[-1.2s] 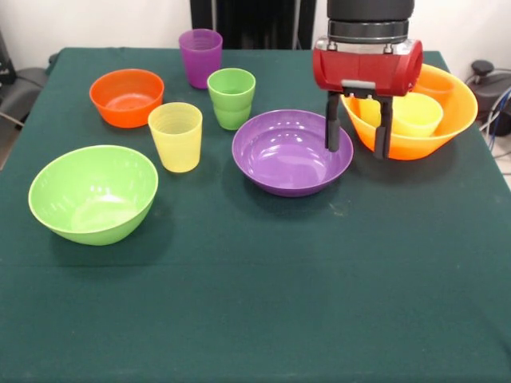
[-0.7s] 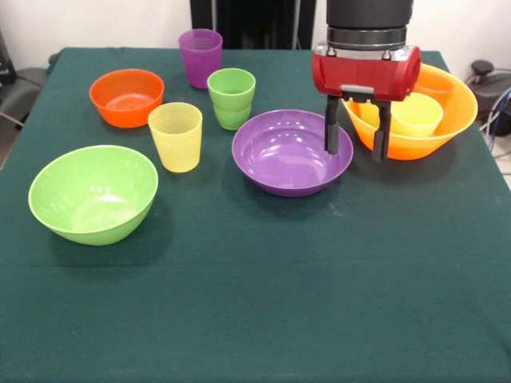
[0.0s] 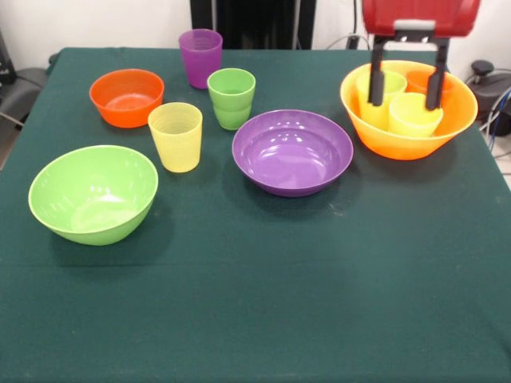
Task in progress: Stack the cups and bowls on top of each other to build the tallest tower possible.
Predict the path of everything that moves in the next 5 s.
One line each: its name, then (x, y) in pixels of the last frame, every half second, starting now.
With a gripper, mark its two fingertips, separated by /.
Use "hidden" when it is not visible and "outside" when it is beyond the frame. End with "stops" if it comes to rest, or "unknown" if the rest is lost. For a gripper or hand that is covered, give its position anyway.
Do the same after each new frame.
gripper: (434, 105)/(391, 102) (453, 92)/(410, 89) (452, 93)/(411, 88) (481, 80)/(440, 75) (486, 74)/(444, 69) (473, 88)/(434, 81) (471, 95)/(435, 87) (498, 89)/(462, 81) (503, 92)/(468, 83) (489, 111)/(456, 102) (478, 119)/(446, 109)

